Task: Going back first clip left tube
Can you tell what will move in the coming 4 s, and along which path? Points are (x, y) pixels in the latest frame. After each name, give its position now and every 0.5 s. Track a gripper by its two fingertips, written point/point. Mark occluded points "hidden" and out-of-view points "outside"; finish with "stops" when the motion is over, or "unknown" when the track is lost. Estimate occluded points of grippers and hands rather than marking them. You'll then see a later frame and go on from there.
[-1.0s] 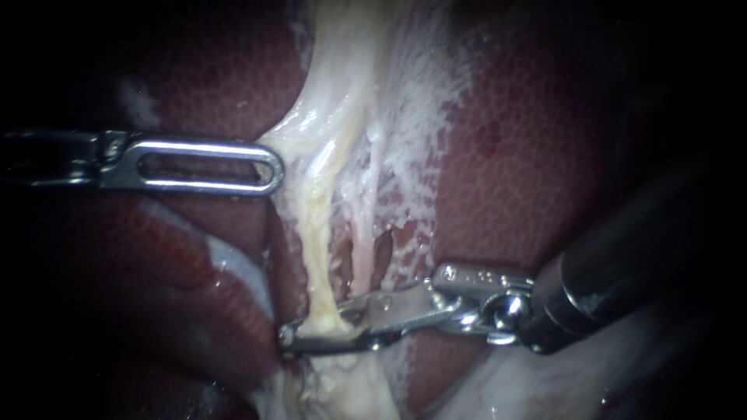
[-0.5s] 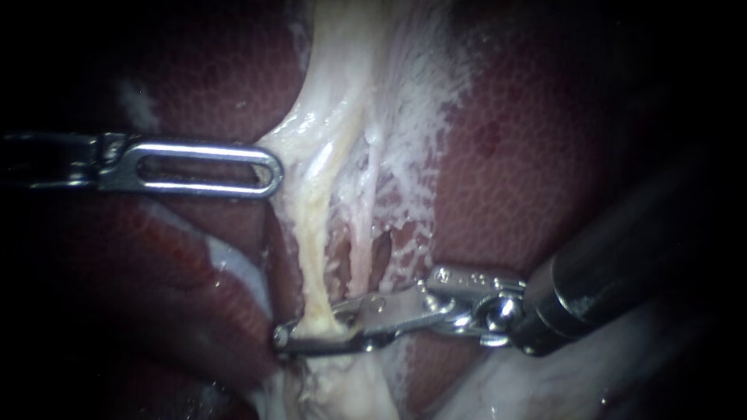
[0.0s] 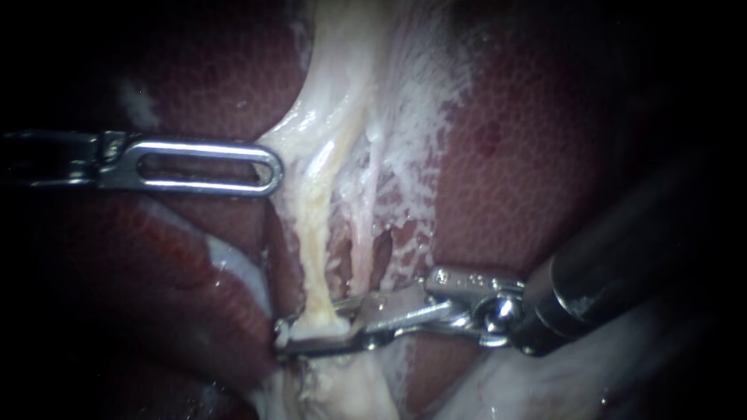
white surgical clip: (315, 329) (318, 324) (322, 320) (324, 317) (324, 318) (326, 320) (331, 321) (337, 322) (340, 322)
pale gallbladder neck and duct: (328, 149) (329, 149) (330, 148) (330, 147) (330, 147) (331, 148) (337, 152) (346, 157) (350, 159)
left gripper: (282, 168)/(279, 174) (282, 168)/(279, 173) (282, 167)/(279, 173) (282, 167)/(279, 173) (282, 167)/(279, 173) (284, 169)/(280, 175) (298, 180)/(294, 186) (320, 195)/(316, 201) (332, 202)/(328, 207)
right gripper: (278, 327)/(280, 350) (292, 311)/(294, 351) (306, 296)/(308, 353) (331, 275)/(335, 347) (399, 234)/(409, 312) (452, 200)/(465, 284) (469, 186)/(482, 272) stops

